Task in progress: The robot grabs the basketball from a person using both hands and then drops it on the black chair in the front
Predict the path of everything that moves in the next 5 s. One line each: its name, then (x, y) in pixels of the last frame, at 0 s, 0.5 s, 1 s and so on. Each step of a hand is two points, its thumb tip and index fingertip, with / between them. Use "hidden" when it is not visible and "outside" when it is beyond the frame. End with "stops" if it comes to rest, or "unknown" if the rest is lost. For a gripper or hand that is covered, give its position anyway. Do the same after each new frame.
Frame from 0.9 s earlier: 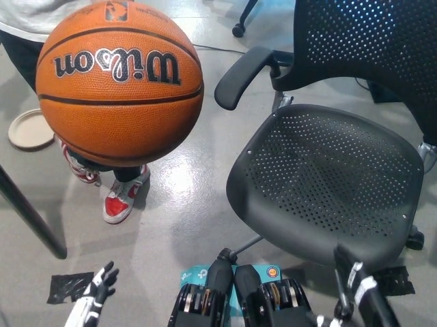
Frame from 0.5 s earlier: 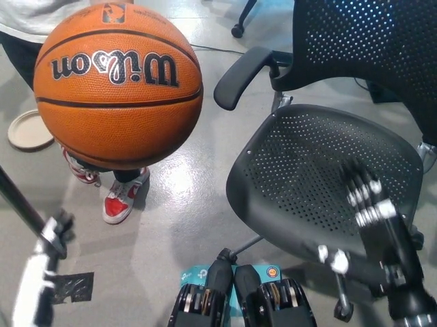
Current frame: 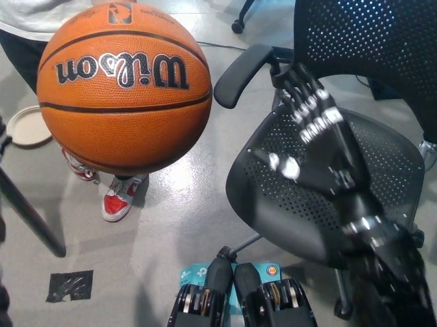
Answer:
orange Wilson basketball: (124, 89) (124, 94) (118, 93) (119, 91) (128, 112) (136, 114) (152, 94) (200, 35) (270, 11) (324, 43) (337, 87)
left robot hand: outside outside (5, 117)/(17, 66) (7, 97)/(26, 68) (38, 102)/(41, 77) (66, 104)/(55, 82) (83, 81)/(69, 59) (109, 19)/(92, 0) outside outside (301, 39)/(279, 48)
right robot hand: (252, 151)/(282, 83) (225, 86)/(242, 54) (202, 87)/(215, 63) (193, 80)/(199, 45) (190, 99)/(201, 63) (190, 102)/(210, 62) (211, 81)/(233, 45) (254, 33)/(279, 0) outside (391, 11)/(414, 12) (397, 60)/(413, 67)
person's hand: outside outside outside outside outside outside outside (96, 95)/(105, 117) (83, 89)/(88, 101) (70, 75)/(73, 89) (58, 62)/(74, 81)

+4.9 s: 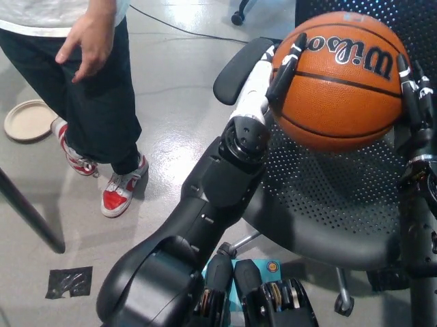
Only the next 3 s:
orange Wilson basketball: (340, 82) (327, 108) (323, 117) (326, 151) (358, 122) (346, 138) (345, 136)
left robot hand: (302, 33)/(281, 42) (295, 60)/(272, 70) (292, 68)/(268, 80) (242, 44)/(244, 34) (170, 42)/(178, 21) (152, 85)/(162, 54) (119, 196)/(124, 171)
right robot hand: (400, 55)/(416, 61) (385, 81)/(399, 91) (380, 91)/(391, 101) outside outside outside (333, 253)/(378, 208)

